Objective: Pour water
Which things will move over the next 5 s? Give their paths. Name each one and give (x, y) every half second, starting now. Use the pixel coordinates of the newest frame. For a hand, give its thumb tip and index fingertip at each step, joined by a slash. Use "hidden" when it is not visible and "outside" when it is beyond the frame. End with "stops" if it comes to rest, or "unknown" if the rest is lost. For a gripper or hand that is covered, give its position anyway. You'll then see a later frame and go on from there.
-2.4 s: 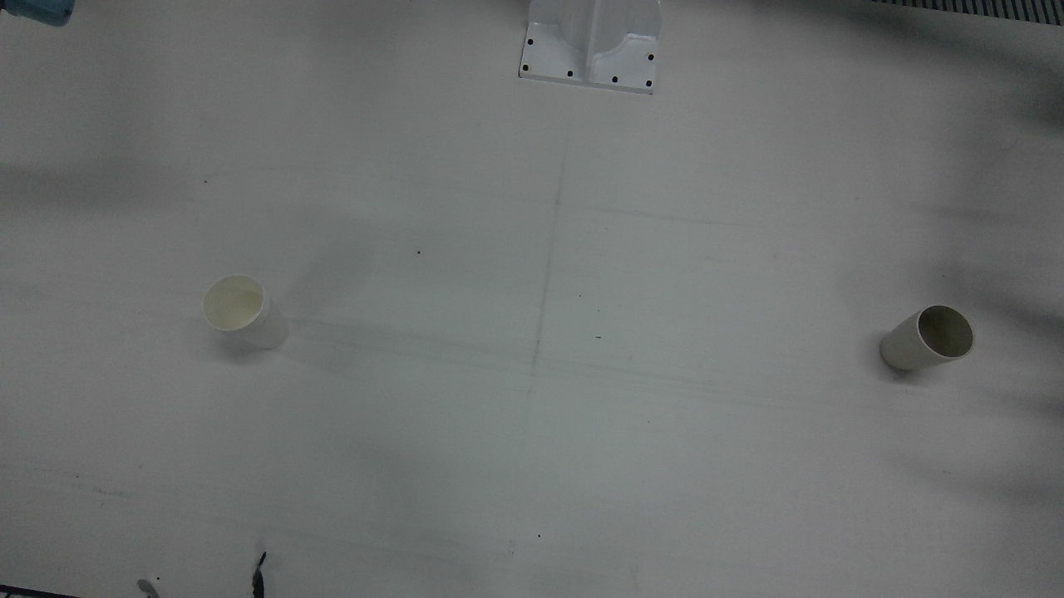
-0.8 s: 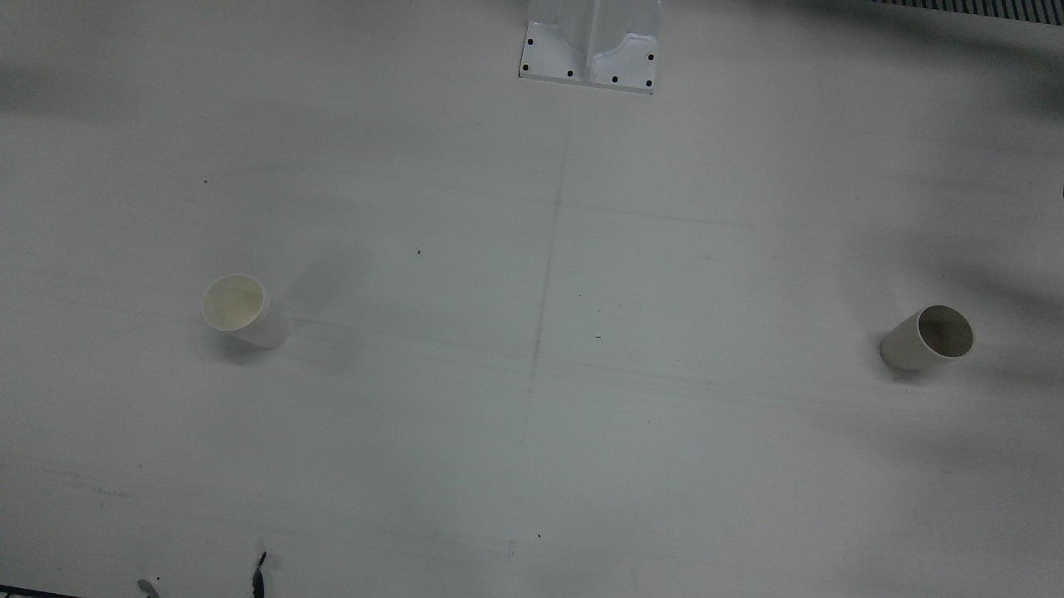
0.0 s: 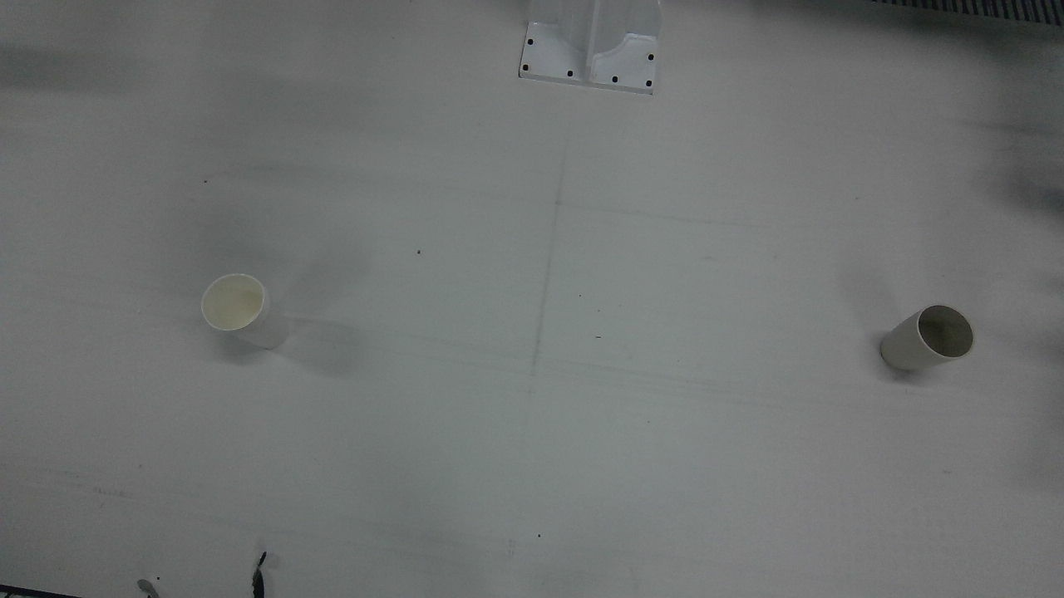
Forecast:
right robot hand: outside outside outside outside outside outside outside (1018, 252)/(1057, 414) (996, 258)/(1033, 414) (969, 264)/(1004, 415) (942, 271)/(975, 415)

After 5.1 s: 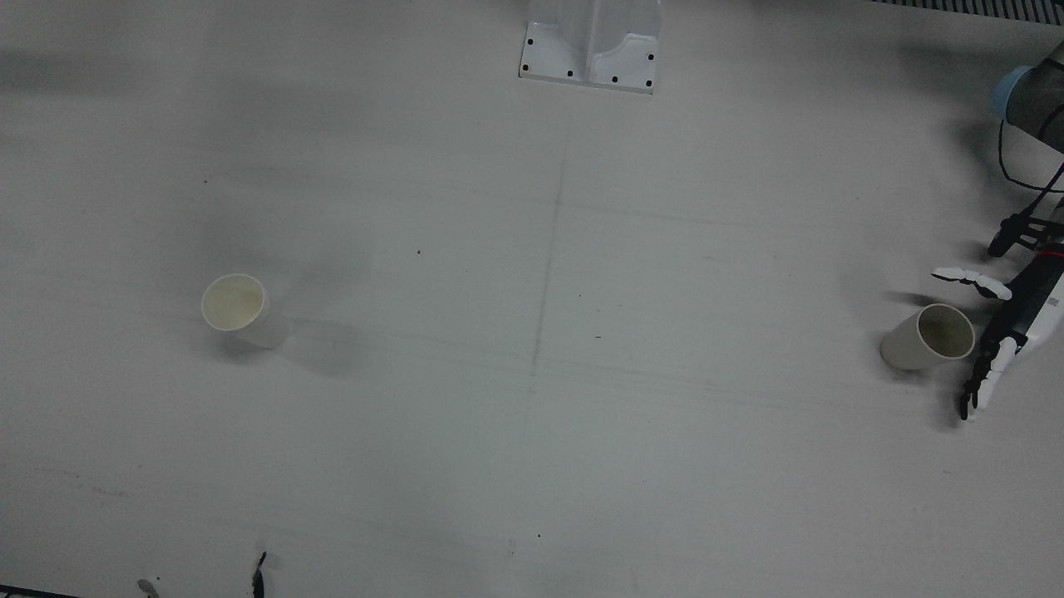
beige cup: (926, 339) (926, 339) (926, 339) (925, 338) (922, 334) (918, 330) (903, 330) (854, 339) (845, 343) stops
left robot hand: outside outside outside outside outside outside outside outside outside (218, 246)/(173, 357) (241, 256)/(196, 363)
right robot hand: (934, 272)/(966, 415) (938, 284)/(975, 422) (930, 288)/(972, 428) (916, 289)/(956, 420) (907, 292)/(934, 392) (898, 296)/(912, 363) (880, 301)/(884, 346) (836, 309)/(837, 360) (829, 313)/(829, 365) stops

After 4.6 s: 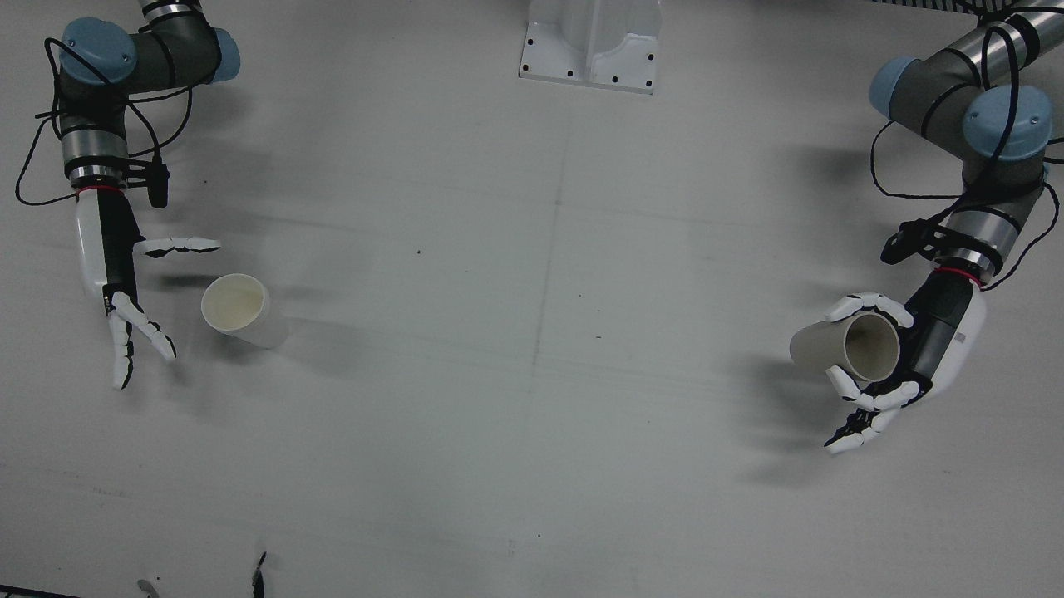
white paper cup stack: (243, 311) (243, 311) (243, 311) (247, 304) (234, 287) (146, 256) hidden hidden hidden (382, 148) (263, 173)
beige cup: (846, 347) (843, 346) (841, 346) (842, 347) (844, 349) (821, 345) (762, 337) (716, 326) (698, 309) (696, 306) (719, 323)
left robot hand: (218, 246)/(173, 357) (243, 257)/(199, 364) (269, 268)/(224, 371) (283, 282)/(253, 353) (272, 290)/(262, 319) (198, 266)/(184, 294) outside outside outside (364, 123)/(400, 217) (274, 162)/(288, 234)
right robot hand: (830, 317)/(831, 369) (827, 317)/(828, 369) (824, 316)/(826, 369) (826, 317)/(827, 370) (827, 319)/(829, 371) (803, 315)/(804, 367) (740, 306)/(739, 359) (690, 294)/(687, 348) (671, 275)/(667, 327) (670, 270)/(665, 321) (695, 287)/(690, 338)

